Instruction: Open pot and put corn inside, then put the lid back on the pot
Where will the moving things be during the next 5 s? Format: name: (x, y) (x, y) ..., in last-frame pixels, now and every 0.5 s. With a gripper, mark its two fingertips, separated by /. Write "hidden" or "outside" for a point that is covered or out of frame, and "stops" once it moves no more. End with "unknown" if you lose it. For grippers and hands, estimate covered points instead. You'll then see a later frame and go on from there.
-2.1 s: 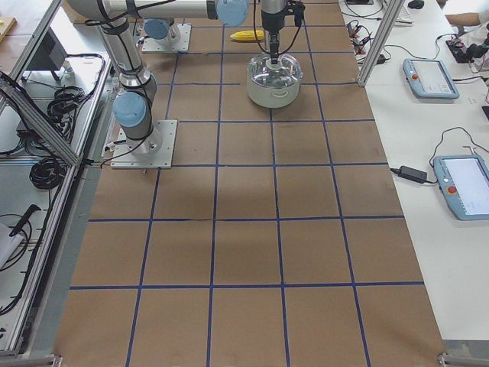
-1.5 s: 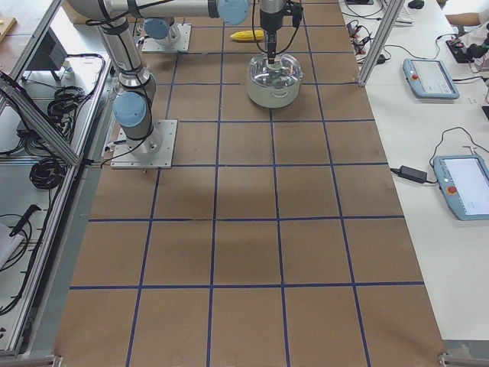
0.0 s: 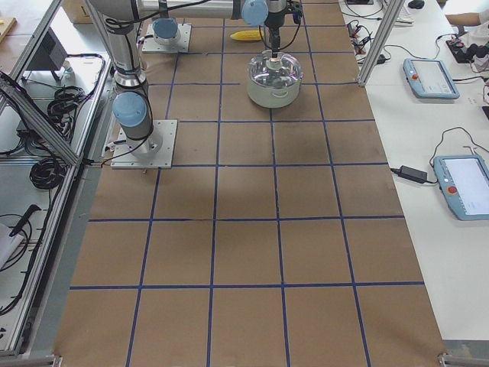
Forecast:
robot's left gripper: outside/(256, 8) (254, 11)/(257, 20) (249, 24)/(253, 32) (253, 30)/(256, 39) (255, 31)/(257, 39) (257, 33)/(258, 36) (258, 28)/(258, 30) (257, 19)/(257, 22) (258, 5)/(259, 7) outside outside
robot's right gripper: (272, 43)/(274, 57) (276, 46)/(278, 60) (274, 49)/(275, 62) (274, 50)/(275, 62) (274, 54)/(275, 66) (277, 54)/(279, 65) (279, 56)/(280, 67) (278, 57)/(279, 67) (276, 59)/(277, 68) (276, 60)/(277, 67) (276, 57)/(277, 63)

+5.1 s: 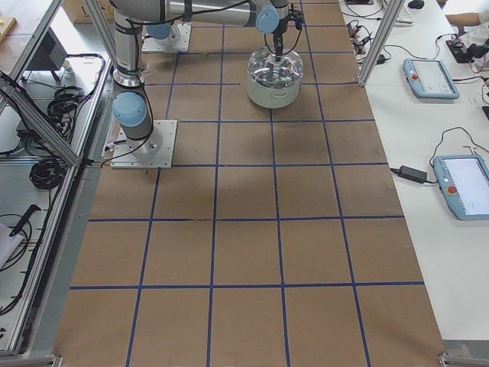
glass pot lid: (276, 65) (273, 53) (268, 48) (258, 53) (248, 59) (246, 64) (252, 69) (261, 74) (266, 73) (271, 71) (276, 69)
yellow corn cob: hidden hidden (256, 9) (265, 25) (274, 40) (279, 55) (278, 67) (275, 77) stops
robot's left gripper: outside (265, 1)/(266, 3) (268, 8)/(269, 10) (276, 24)/(277, 26) (287, 41)/(287, 44) (293, 57)/(294, 59) (289, 57)/(292, 65) (289, 47)/(292, 60) (290, 20)/(292, 32) (281, 4)/(283, 15) outside/(274, 8)
robot's right gripper: (277, 54)/(278, 61) (279, 37)/(281, 44) (268, 33)/(269, 41) (254, 38)/(255, 45) (249, 46)/(250, 54) (247, 50)/(248, 58) (255, 58)/(255, 66) (265, 62)/(265, 70) (266, 63)/(266, 71) (276, 63)/(276, 71) (278, 58)/(278, 66)

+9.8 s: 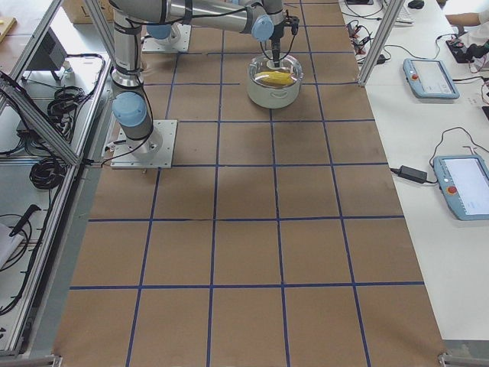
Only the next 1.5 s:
robot's right gripper: (277, 58)/(277, 67) (288, 53)/(289, 65) (290, 54)/(292, 67) (282, 57)/(280, 71)

